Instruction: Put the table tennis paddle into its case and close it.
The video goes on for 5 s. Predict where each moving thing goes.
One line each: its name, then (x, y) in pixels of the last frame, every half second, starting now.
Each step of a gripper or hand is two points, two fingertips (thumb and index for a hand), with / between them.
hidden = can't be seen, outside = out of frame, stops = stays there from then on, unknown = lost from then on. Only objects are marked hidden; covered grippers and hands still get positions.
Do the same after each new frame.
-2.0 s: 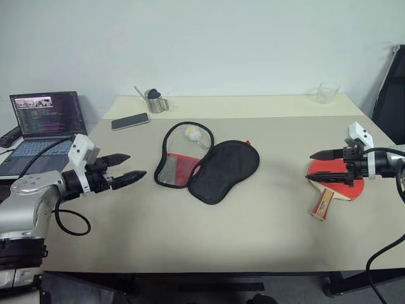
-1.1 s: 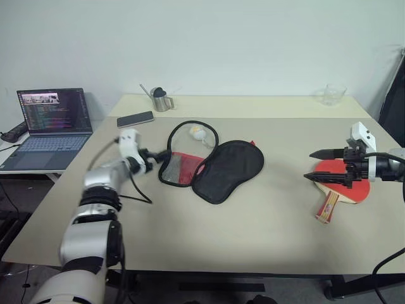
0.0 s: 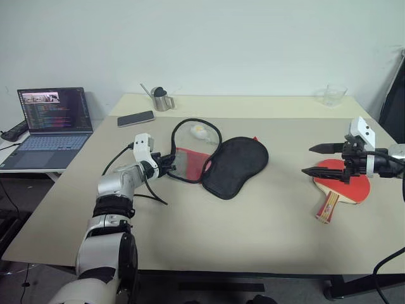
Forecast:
red and black paddle case: (218, 158) (217, 152) (217, 147) (219, 146) (220, 147) (217, 148) (222, 148) (216, 148) (211, 148) (213, 149) (205, 149)
red table tennis paddle: (340, 188) (341, 189) (342, 189) (342, 189) (342, 189) (340, 188) (344, 191) (338, 187) (333, 186) (329, 181) (318, 165)
white plush zipper charm: (199, 132) (199, 132) (199, 133) (199, 134) (199, 134) (197, 134) (202, 135) (196, 136) (191, 136) (193, 137) (185, 137)
left gripper: (174, 155)/(177, 157) (179, 154)/(182, 156) (185, 153)/(187, 155) (188, 153)/(191, 155) (188, 155)/(192, 156) (173, 150)/(191, 153) (196, 157)/(205, 175) (211, 157)/(218, 175) (211, 157)/(219, 175) (200, 154)/(208, 174) (192, 155)/(202, 173)
right gripper: (308, 149)/(301, 170) (307, 149)/(300, 171) (306, 149)/(299, 171) (305, 150)/(297, 171) (303, 151)/(296, 172) (313, 155)/(302, 173) (338, 156)/(318, 175) (342, 188)/(322, 194) (328, 194)/(309, 192) (325, 190)/(311, 188) (315, 175)/(304, 173)

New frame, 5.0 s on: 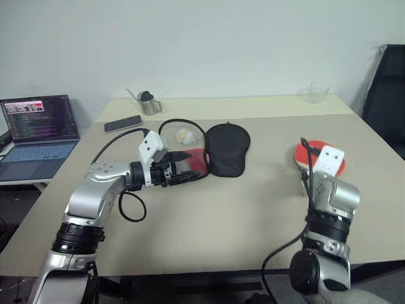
red and black paddle case: (205, 149) (199, 149) (195, 149) (194, 149) (194, 149) (193, 149) (194, 149) (195, 149) (193, 149) (195, 149) (201, 149)
red table tennis paddle: (318, 165) (248, 132) (221, 132) (218, 137) (217, 140) (216, 144) (216, 146) (217, 146) (216, 146) (218, 146) (223, 147)
white plush zipper charm: (185, 137) (181, 137) (177, 136) (175, 136) (174, 136) (174, 136) (175, 136) (176, 136) (175, 137) (177, 137) (183, 136)
left gripper: (192, 155)/(202, 173) (168, 164)/(179, 181) (161, 168)/(175, 185) (156, 172)/(171, 188) (150, 172)/(166, 188) (149, 172)/(166, 189) (152, 168)/(168, 184) (157, 159)/(173, 174) (161, 155)/(176, 168) (148, 154)/(163, 164) (150, 162)/(157, 166)
right gripper: (315, 175)/(304, 173) (255, 149)/(246, 150) (228, 149)/(220, 151) (225, 153)/(216, 155) (223, 156)/(214, 158) (224, 157)/(210, 158) (228, 152)/(207, 154) (231, 139)/(206, 144) (255, 147)/(235, 152) (246, 146)/(227, 150) (223, 147)/(208, 158)

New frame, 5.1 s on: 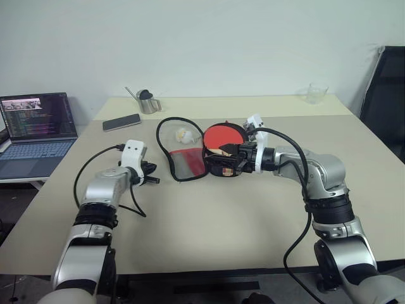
red and black paddle case: (202, 149) (208, 148) (226, 144) (228, 148) (227, 148) (225, 148) (224, 149) (221, 149) (220, 148) (219, 147) (218, 163)
red table tennis paddle: (224, 147) (225, 147) (226, 147) (227, 148) (226, 148) (224, 148) (223, 148) (220, 148) (219, 148) (218, 148) (218, 163)
left gripper: (151, 164)/(156, 167) (186, 158)/(190, 160) (229, 151)/(233, 153) (236, 160)/(240, 163) (225, 152)/(233, 155) (201, 152)/(213, 159) (175, 161)/(190, 174) (162, 163)/(180, 178) (162, 161)/(180, 176) (162, 160)/(181, 175) (166, 161)/(184, 176)
right gripper: (219, 148)/(204, 159) (227, 143)/(212, 153) (258, 129)/(241, 137) (272, 128)/(255, 134) (263, 141)/(255, 144) (251, 148)/(246, 150) (242, 154)/(238, 156) (236, 157)/(232, 159) (232, 158)/(229, 161) (228, 158)/(226, 163) (229, 180)/(228, 184)

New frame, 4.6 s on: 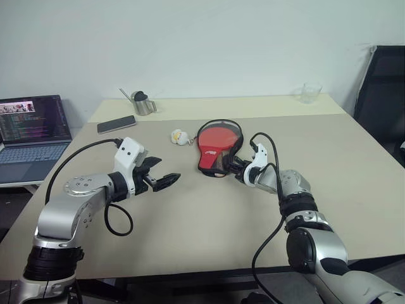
red and black paddle case: (219, 147) (218, 167) (218, 187) (222, 204) (225, 215) (226, 219) stops
red table tennis paddle: (218, 148) (218, 167) (218, 186) (221, 203) (225, 213) (225, 216) stops
white plush zipper charm: (180, 137) (190, 143) (200, 148) (199, 156) (197, 163) (197, 165) (198, 165) (199, 165) (199, 165) (197, 167) hidden
left gripper: (162, 160)/(181, 175) (167, 161)/(185, 177) (173, 162)/(189, 179) (181, 164)/(195, 180) (185, 163)/(198, 180) (184, 163)/(198, 179) (184, 154)/(200, 168) (186, 147)/(204, 156) (193, 160)/(207, 167) (194, 160)/(203, 165) (202, 152)/(209, 157)
right gripper: (228, 158)/(226, 163) (230, 185)/(229, 189) (232, 212)/(232, 216) (242, 234)/(242, 238) (249, 246)/(249, 251) (248, 250)/(248, 255) (245, 208)/(237, 218) (239, 160)/(221, 176) (224, 186)/(206, 200) (220, 190)/(203, 205) (220, 193)/(203, 209)

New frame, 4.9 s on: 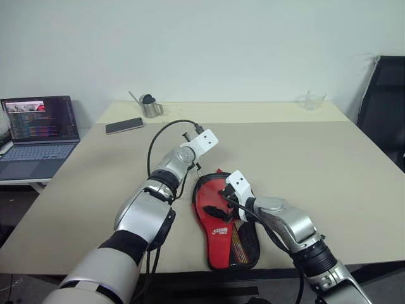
red and black paddle case: (226, 220) (229, 221) stops
white VR controller: hidden hidden (86, 164) (82, 200) (54, 199) hidden hidden hidden hidden (4, 227) (3, 232)
left gripper: (197, 151)/(204, 156) (219, 156)/(225, 160) (240, 162)/(245, 167) (251, 172)/(256, 178) (249, 172)/(255, 180) (246, 168)/(258, 184) (230, 164)/(241, 184) (222, 166)/(231, 187) (221, 177)/(236, 195) (220, 184)/(238, 199) (223, 184)/(241, 200)
right gripper: (219, 191)/(202, 207) (222, 198)/(206, 215) (225, 203)/(208, 222) (226, 203)/(209, 221) (228, 198)/(213, 216) (244, 188)/(239, 213) (265, 161)/(253, 178) (266, 143)/(249, 154) (261, 153)/(245, 160) (255, 161)/(241, 166) (252, 163)/(246, 166)
human hand: outside outside (81, 184)/(102, 154) (71, 222)/(107, 190) (39, 214)/(89, 184) outside outside outside outside (0, 243)/(20, 227) (0, 253)/(13, 241)

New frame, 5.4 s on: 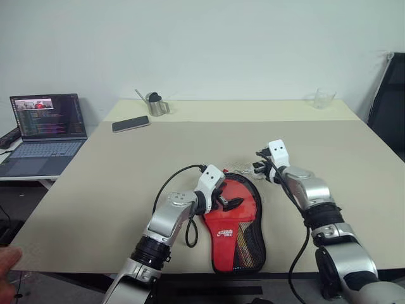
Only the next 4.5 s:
red and black paddle case: (232, 222) (237, 222) (241, 225) (242, 231) (242, 231) (245, 232) (242, 231) (235, 229) stops
red table tennis paddle: (231, 219) (236, 219) (240, 221) (240, 226) (240, 227) (244, 227) (240, 227) (235, 225) stops
white plush zipper charm: (261, 171) (291, 186) (307, 225) (307, 275) (307, 298) hidden (244, 289) (269, 281) (260, 283) (244, 293)
left gripper: (226, 183)/(244, 199) (229, 182)/(246, 199) (235, 182)/(252, 200) (242, 184)/(259, 202) (242, 184)/(258, 201) (242, 184)/(258, 201) (241, 182)/(256, 198) (206, 156)/(215, 177) (134, 168)/(142, 190) (124, 163)/(134, 186)
right gripper: (258, 162)/(252, 165) (285, 177)/(281, 181) (297, 215)/(295, 222) (291, 265)/(292, 274) (290, 294)/(293, 303) (294, 303)/(298, 303) (297, 249)/(305, 279) (298, 175)/(298, 200) (330, 158)/(328, 180) (321, 165)/(321, 190)

